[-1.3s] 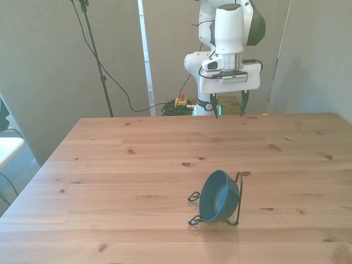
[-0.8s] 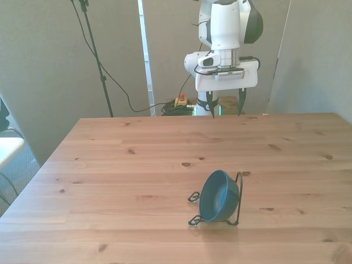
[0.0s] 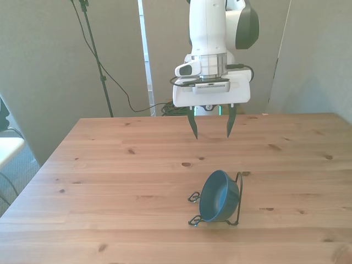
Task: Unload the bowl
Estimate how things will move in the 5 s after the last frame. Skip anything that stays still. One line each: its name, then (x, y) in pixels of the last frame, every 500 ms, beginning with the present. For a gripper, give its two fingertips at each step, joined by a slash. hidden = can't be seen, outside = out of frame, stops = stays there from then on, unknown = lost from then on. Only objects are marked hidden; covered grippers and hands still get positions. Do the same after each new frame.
blue bowl: (219, 196) (219, 196) (219, 196) (219, 196) (219, 196) (219, 196) (219, 196) (219, 196) (219, 196) (217, 193) (213, 180)
gripper: (199, 136)/(227, 134) (189, 154)/(220, 151) (191, 164)/(221, 159) (199, 171)/(228, 159) (205, 180)/(231, 163) (206, 187)/(228, 168) (206, 188)/(226, 168) (214, 185)/(228, 170) (220, 180)/(227, 173) (229, 175)/(229, 175) (231, 167)/(231, 167)

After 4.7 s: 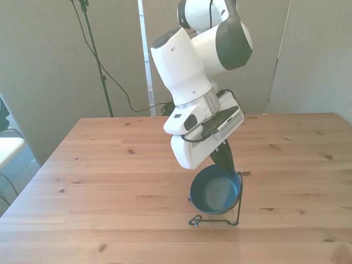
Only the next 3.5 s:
blue bowl: (215, 189) (212, 173) (215, 153) (213, 152) (212, 150) (211, 151) stops
gripper: (232, 173)/(232, 173) (229, 157)/(229, 157) (231, 142)/(231, 142) (231, 141)/(231, 141) (225, 144)/(225, 144) (225, 145)/(225, 145) (222, 148)/(228, 145) (215, 145)/(231, 141)

